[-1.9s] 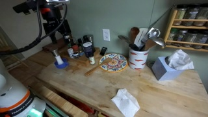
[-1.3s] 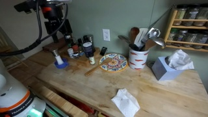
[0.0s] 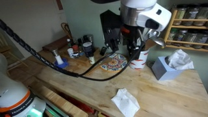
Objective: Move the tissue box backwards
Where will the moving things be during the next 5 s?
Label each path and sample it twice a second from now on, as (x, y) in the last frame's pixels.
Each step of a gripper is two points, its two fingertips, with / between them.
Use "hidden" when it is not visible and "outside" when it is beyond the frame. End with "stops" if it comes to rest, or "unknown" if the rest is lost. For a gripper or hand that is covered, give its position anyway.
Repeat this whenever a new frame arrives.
gripper: (130, 60)/(125, 46) (131, 61)/(126, 47) (137, 60)/(133, 45) (155, 70)/(152, 53) (159, 72)/(157, 57) (160, 73)/(161, 59) (162, 77)/(165, 64) (160, 75)/(166, 64) (160, 73)/(169, 63) (162, 73)/(169, 66) (164, 71)/(168, 67)

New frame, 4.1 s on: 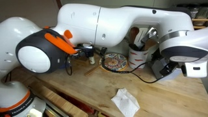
light blue tissue box: (170, 67) (169, 67) (172, 69) (179, 75) (182, 79) (181, 80) stops
gripper: (161, 73)/(170, 64) (162, 72)/(168, 67) (166, 72)/(169, 68) (179, 79)/(183, 75) (179, 83)/(182, 79) (179, 85)/(183, 77) (182, 83)/(182, 67) (195, 62)/(181, 44) (204, 51)/(177, 37) (203, 51)/(174, 37) (178, 79)/(159, 64)

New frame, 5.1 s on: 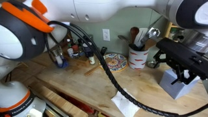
light blue tissue box: (180, 81) (181, 81) (184, 79) (190, 78) (191, 79) (191, 78) (193, 75) (196, 72) (198, 71) stops
gripper: (173, 84)/(156, 69) (165, 88)/(158, 81) (173, 80)/(173, 79) (188, 82)/(188, 82) (195, 81)/(195, 81) (190, 80)/(190, 80) (196, 78)/(196, 78) (188, 78)/(188, 78) (191, 78)/(191, 78) (186, 88)/(186, 88) (182, 85)/(182, 85)

